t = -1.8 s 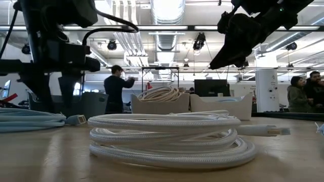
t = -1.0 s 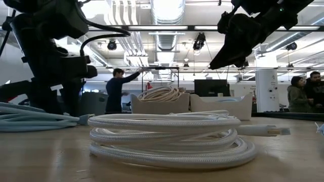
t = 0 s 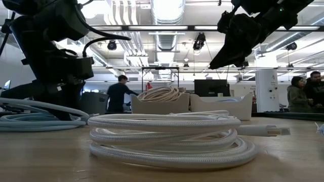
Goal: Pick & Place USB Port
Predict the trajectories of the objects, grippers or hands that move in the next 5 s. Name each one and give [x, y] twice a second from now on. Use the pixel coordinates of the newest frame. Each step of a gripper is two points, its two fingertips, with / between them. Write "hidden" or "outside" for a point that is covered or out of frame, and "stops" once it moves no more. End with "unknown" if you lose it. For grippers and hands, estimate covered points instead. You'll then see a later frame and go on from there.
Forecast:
coiled light blue USB cable: [43, 116] [47, 115] [51, 114] [82, 99] [117, 71] [129, 59] [128, 60] [128, 67] [133, 69] [150, 64] [187, 49]
robot's left gripper: [78, 116]/[68, 123] [80, 113]/[71, 119] [80, 115]/[74, 120] [90, 113]/[90, 114] [130, 49]/[130, 50] [133, 42]/[133, 43] [132, 43]/[133, 44] [131, 41]/[131, 42] [131, 40]/[132, 43] [136, 45]/[138, 49] [138, 46]/[141, 49]
robot's right gripper: [211, 66]/[211, 68] [211, 66]/[211, 68] [211, 66]/[211, 68] [211, 65]/[211, 68] [202, 51]/[203, 56] [179, 31]/[179, 38] [153, 35]/[155, 41] [131, 51]/[134, 55] [135, 56]/[135, 56] [144, 65]/[145, 65] [183, 34]/[183, 34]

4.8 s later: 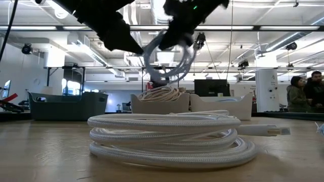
coiled light blue USB cable: [169, 57] [215, 38] [218, 73] [219, 89] [219, 97] [219, 98] [221, 98] stops
robot's right gripper: [160, 48]/[160, 48] [205, 31]/[205, 31] [213, 75]/[213, 75] [215, 85]/[215, 85] [219, 100]/[219, 100] [214, 96]/[215, 96] [219, 90]/[223, 90] [238, 66]/[242, 68] [305, 69]/[299, 76] outside outside

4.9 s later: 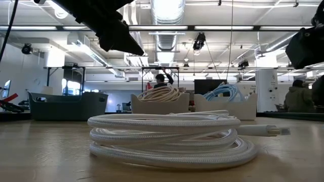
coiled light blue USB cable: hidden hidden hidden hidden [283, 95] [248, 70] [227, 76] [223, 94] stops
robot's left gripper: [140, 48]/[141, 51] [140, 50]/[142, 53] [140, 50]/[142, 54] [140, 53]/[142, 56] [140, 54]/[142, 57] [140, 54]/[142, 57] [140, 54]/[142, 57] [140, 54]/[142, 58] [140, 55]/[142, 58] [145, 59]/[147, 59] [154, 72]/[154, 72]
robot's right gripper: outside outside outside outside [294, 97]/[294, 97] [241, 43]/[241, 43] [231, 64]/[231, 64] [229, 83]/[230, 82] [220, 80]/[222, 77] [196, 64]/[199, 63] [210, 73]/[209, 74]

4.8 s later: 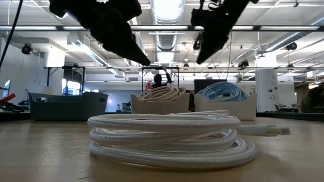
coiled white USB cable: [198, 123] [198, 123] [198, 123] [197, 123] [188, 122] [167, 88] [117, 60] [86, 64] [77, 79] [68, 94] [66, 100]
robot's left gripper: [148, 62]/[148, 61] [180, 75]/[179, 76] [202, 96]/[201, 96] [193, 112]/[193, 113] [188, 125]/[186, 127] [182, 90]/[182, 90] [128, 50]/[129, 51] [92, 68]/[94, 69] [81, 89]/[82, 90] [80, 87]/[84, 90] [89, 73]/[96, 77]
robot's right gripper: [198, 62]/[199, 63] [222, 74]/[221, 76] [217, 55]/[216, 58] [219, 65]/[219, 67] [220, 64]/[220, 66] [221, 64]/[220, 67] [222, 66]/[221, 68] [222, 66]/[221, 69] [216, 61]/[215, 63] stops

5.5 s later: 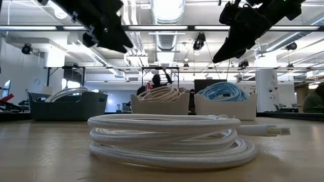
coiled white braided USB cable: [173, 141] [173, 141] [173, 141] [178, 144] [179, 145] [158, 132] [137, 119] [119, 86] [93, 69] [75, 80] [70, 88]
robot's left gripper: [124, 50]/[130, 46] [151, 68]/[155, 60] [169, 98]/[170, 86] [170, 119]/[171, 110] [168, 125]/[170, 119] [168, 130]/[168, 127] [155, 116]/[155, 116] [118, 58]/[118, 58] [82, 42]/[83, 42] [66, 61]/[66, 62] [61, 72]/[62, 74]

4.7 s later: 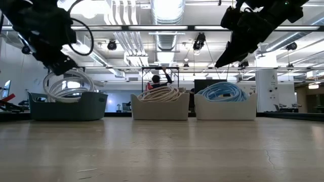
coiled white braided USB cable: [70, 86] [70, 89] [71, 92] stops
robot's left gripper: [63, 68]/[64, 69] [61, 70]/[64, 73] [71, 60]/[77, 64] [97, 36]/[98, 36] [88, 25]/[88, 25] [84, 52]/[84, 52] [78, 41]/[78, 41] [76, 43]/[76, 43] [78, 47]/[78, 47] stops
robot's right gripper: [218, 64]/[217, 66] [218, 64]/[216, 66] [217, 64]/[216, 65] [224, 45]/[222, 47] [244, 26]/[241, 29] [265, 8]/[259, 13] [272, 18]/[266, 23] [269, 28]/[264, 33] [265, 32]/[260, 36] [262, 39]/[257, 42] [259, 45]/[254, 48]

